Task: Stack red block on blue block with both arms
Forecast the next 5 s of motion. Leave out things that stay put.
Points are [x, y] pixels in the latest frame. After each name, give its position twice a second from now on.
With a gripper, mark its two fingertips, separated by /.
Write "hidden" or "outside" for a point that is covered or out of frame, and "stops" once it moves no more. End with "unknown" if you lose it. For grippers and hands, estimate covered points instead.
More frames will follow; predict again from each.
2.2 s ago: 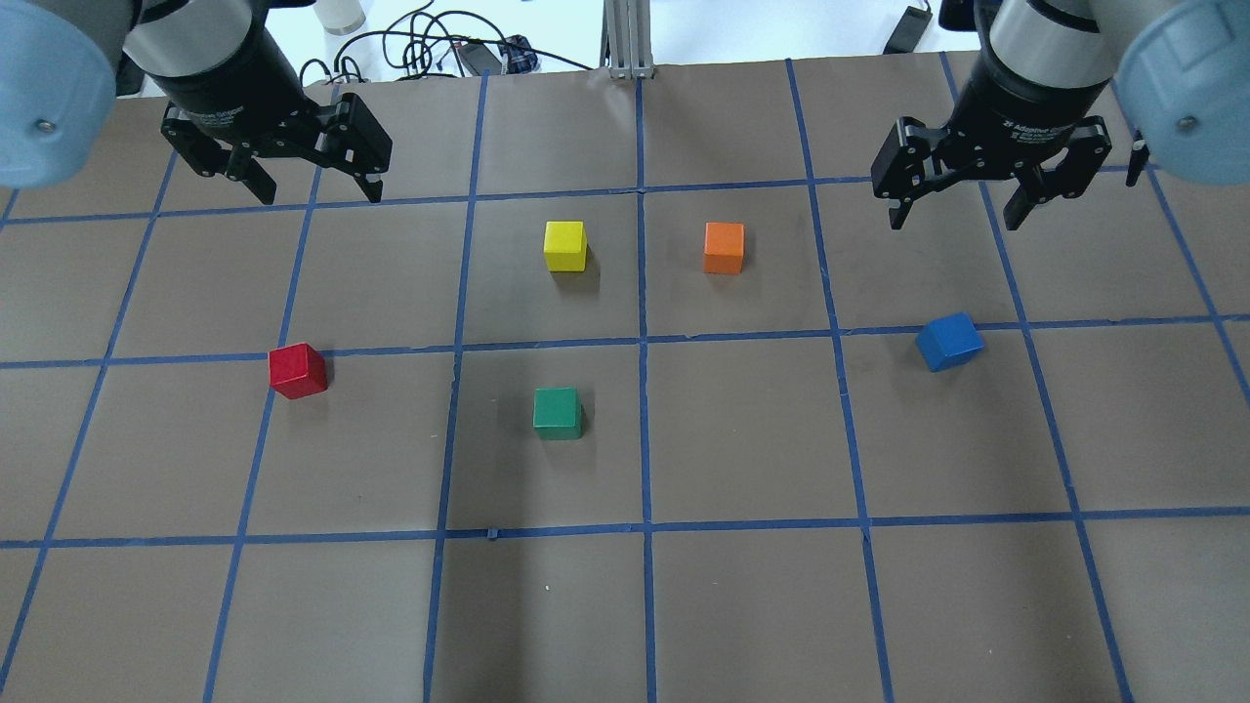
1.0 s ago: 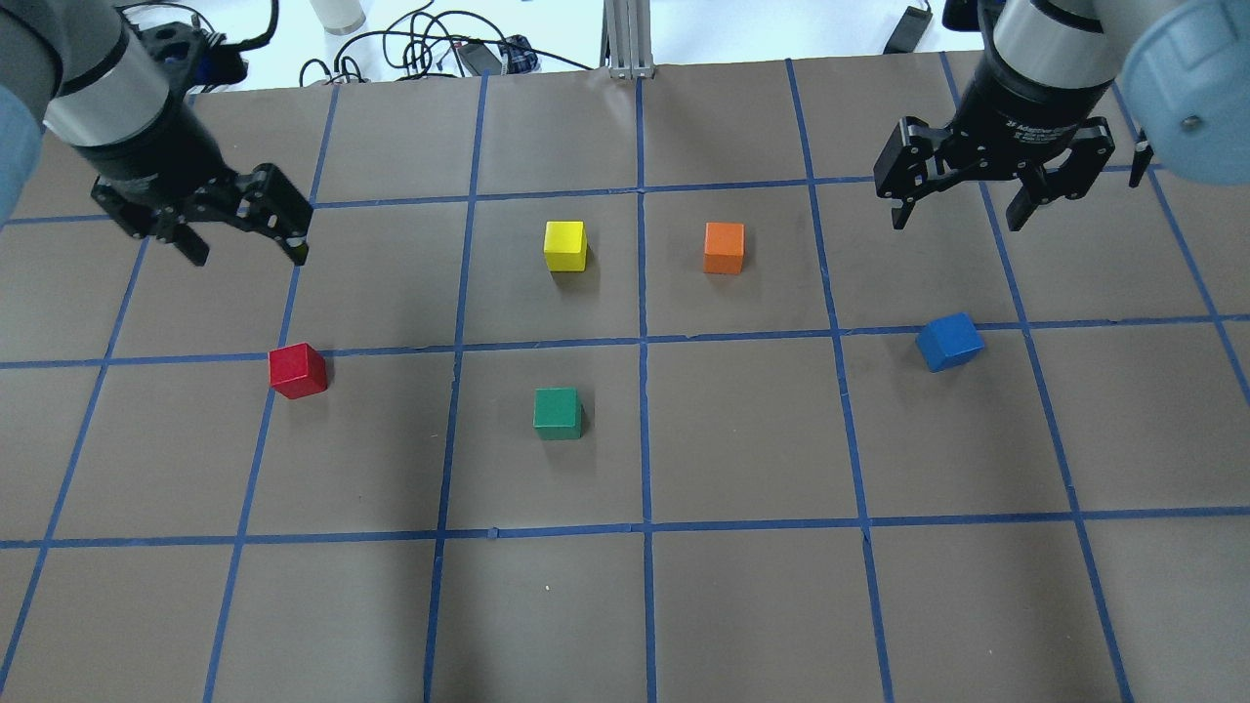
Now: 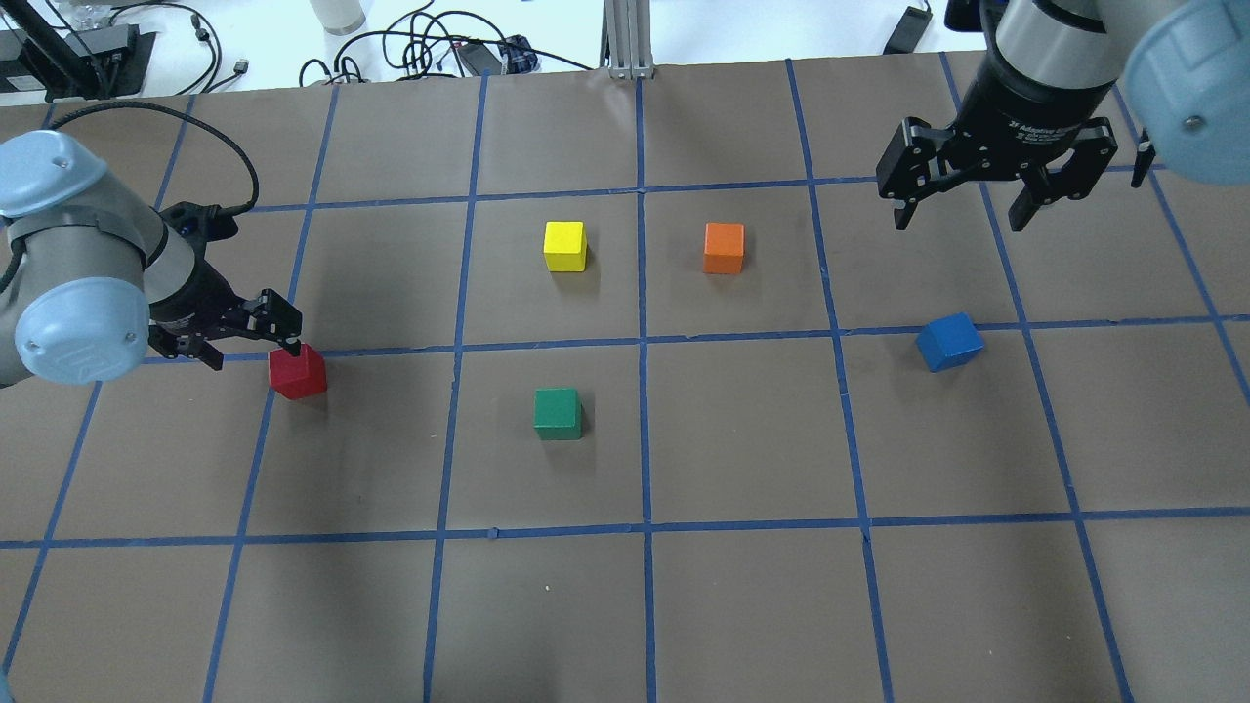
red block: [297, 371] [297, 371] [300, 371] [350, 344] [452, 335] [556, 326] [638, 319] stops
robot's left gripper: [223, 363]/[295, 350] [250, 374]/[316, 361] [275, 378]/[321, 367] [334, 348]/[374, 342] [506, 315]/[547, 317] [593, 326]/[632, 331] [616, 313]/[665, 315] [519, 243]/[595, 248] [338, 208]/[426, 213] [277, 219]/[370, 222] [255, 234]/[351, 238]
robot's right gripper: [902, 222]/[1008, 223] [902, 222]/[1008, 224] [902, 222]/[1008, 224] [902, 223]/[1007, 224] [902, 223]/[1007, 224] [902, 223]/[1007, 225] [902, 223]/[1007, 225] [903, 226]/[1009, 228] [900, 224]/[1006, 225] [887, 221]/[990, 224] [795, 221]/[887, 230]

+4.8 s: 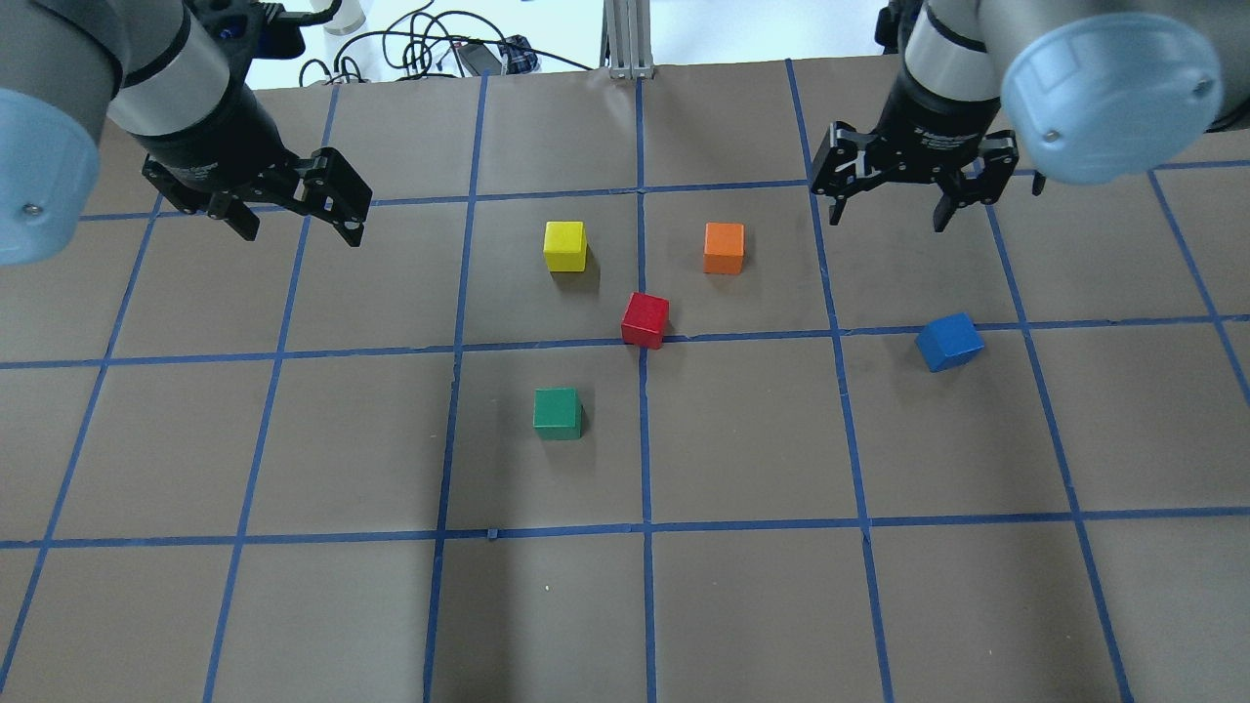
red block: [644, 320] [644, 320] [644, 320] [644, 320] [644, 320] [644, 320] [646, 318] [651, 305] [721, 250] [838, 222] [916, 242]
robot's left gripper: [261, 231]/[357, 236] [256, 227]/[353, 227] [267, 211]/[365, 212] [274, 181]/[371, 183] [290, 187]/[386, 191] [294, 189]/[390, 194] [297, 191]/[392, 196] [301, 200]/[396, 204] stops
robot's right gripper: [839, 218]/[934, 225] [729, 219]/[811, 234] [679, 242]/[753, 258] [647, 273]/[716, 290] [624, 294]/[691, 311] [617, 309]/[682, 325] [625, 321]/[672, 333] [631, 310]/[670, 321] [686, 254]/[731, 264] [813, 229]/[864, 233] [888, 252]/[939, 250]

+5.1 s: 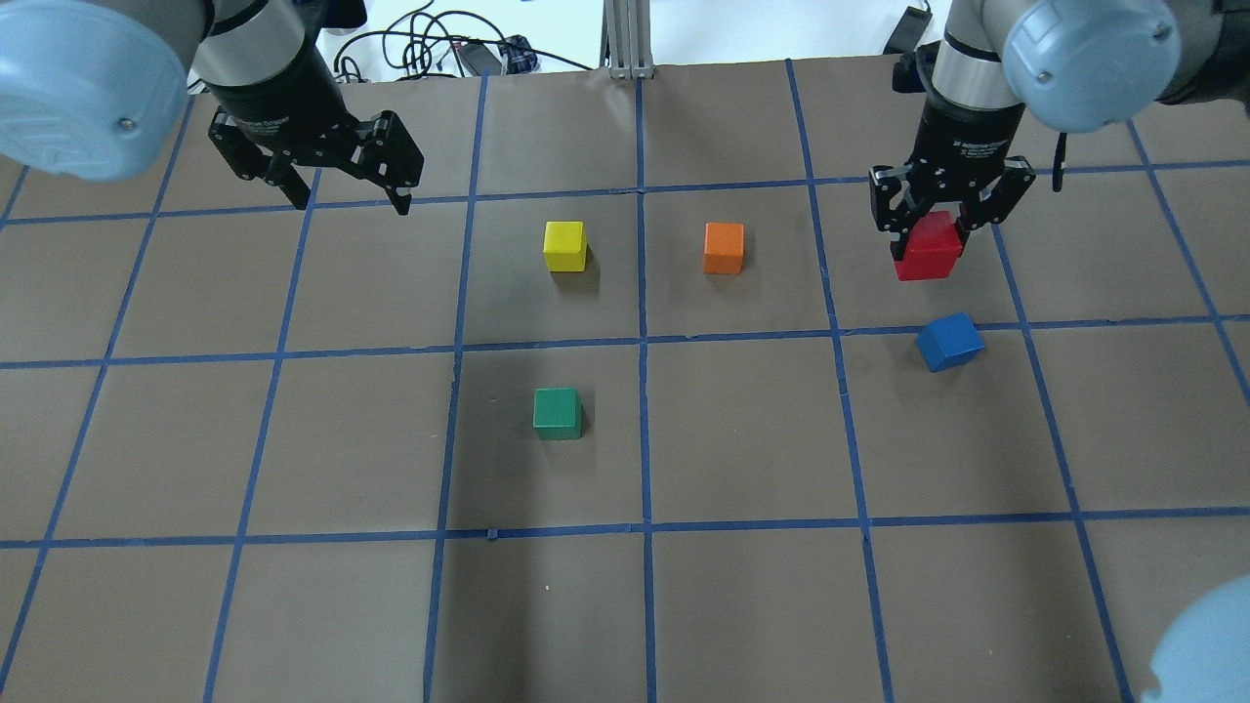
red block: [930, 246] [972, 262] [975, 273] [975, 293] [976, 303] [972, 310] stops
robot's left gripper: [309, 202]/[402, 206] [309, 203]/[403, 206] [312, 207]/[405, 211] [327, 206]/[419, 211] [334, 199]/[427, 203] stops
robot's right gripper: [901, 255]/[952, 252] [953, 271]/[999, 264] [953, 283]/[997, 273] [955, 306]/[998, 297] [955, 314]/[997, 306] [952, 321]/[993, 312] [951, 323]/[993, 314] [950, 323]/[992, 315] [950, 324]/[992, 315] [946, 323]/[998, 313] [948, 299]/[1021, 285]

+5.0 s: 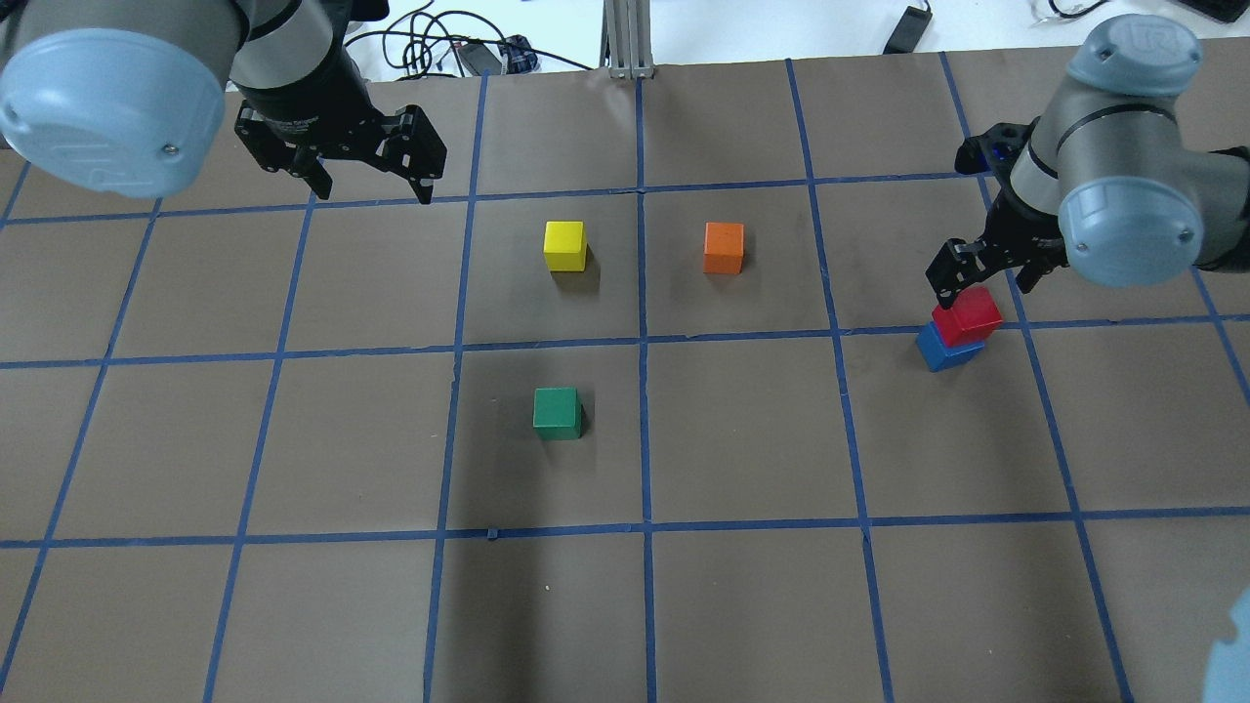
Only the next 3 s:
robot's right gripper: [947, 303]/[1018, 289] [991, 247]/[1077, 230] [999, 193]/[1099, 177] [905, 212]/[1005, 200] [870, 248]/[966, 241] [870, 254]/[969, 255] [884, 265]/[987, 269]

